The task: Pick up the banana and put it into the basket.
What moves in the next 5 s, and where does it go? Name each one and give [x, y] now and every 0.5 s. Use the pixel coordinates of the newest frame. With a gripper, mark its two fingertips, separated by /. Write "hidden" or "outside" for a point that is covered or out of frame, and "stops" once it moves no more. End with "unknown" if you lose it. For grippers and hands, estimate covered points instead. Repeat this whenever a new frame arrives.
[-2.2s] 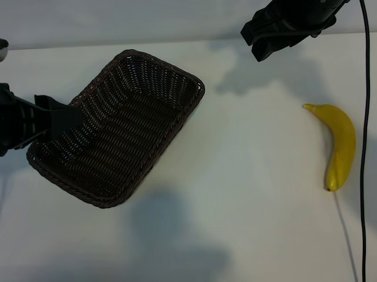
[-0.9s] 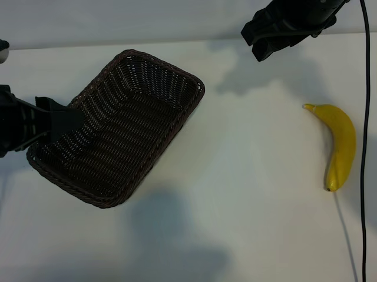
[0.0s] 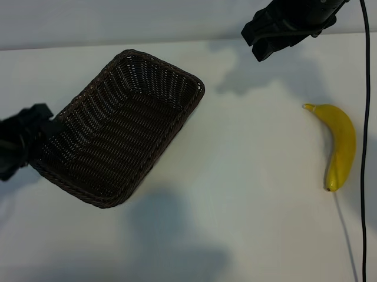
dark brown wicker basket: [116, 129] [116, 129] [116, 129] [116, 129] [116, 129] [116, 129] [126, 136] [148, 131] [172, 125] [176, 138] [178, 140]
robot's left gripper: [36, 150]/[59, 129] [39, 167]/[59, 144] [39, 170]/[59, 146] [13, 188]/[38, 164] [20, 193]/[44, 170] [42, 185]/[63, 163] [58, 175]/[65, 167] [68, 149]/[75, 144] [93, 122]/[100, 119] [104, 135]/[110, 133] [102, 125]/[111, 123]

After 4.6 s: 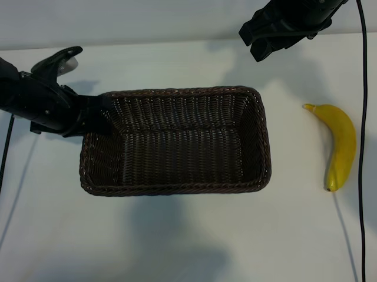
robot's left gripper: [104, 132]/[110, 130] [101, 124]/[113, 120] [99, 126]/[118, 120] [69, 123]/[91, 119] [52, 109]/[75, 109] [49, 133]/[72, 135] [45, 121]/[70, 123] stops
robot's right gripper: [256, 55]/[281, 44] [256, 55]/[281, 44] [256, 55]/[281, 44] [256, 55]/[281, 44] [262, 53]/[287, 42] [262, 48]/[286, 35] [305, 34]/[335, 16] [329, 83]/[359, 69] [323, 113]/[352, 104] [330, 120]/[358, 114] [329, 135]/[357, 129]

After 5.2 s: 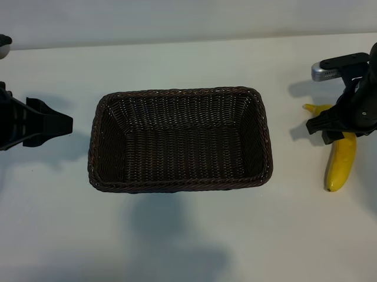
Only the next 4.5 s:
yellow banana: [339, 143] [333, 150] [335, 139] [327, 85] [245, 100] [215, 117] [198, 140] [195, 147] [194, 151] [194, 154]
robot's right gripper: [327, 140]/[354, 134] [326, 149]/[347, 144] [328, 139]/[348, 135] [318, 81]/[340, 79] [239, 99]/[256, 92] [206, 116]/[220, 107] [193, 119]/[215, 107] [217, 88]/[242, 79] [277, 84]/[303, 75] [276, 89]/[301, 80]

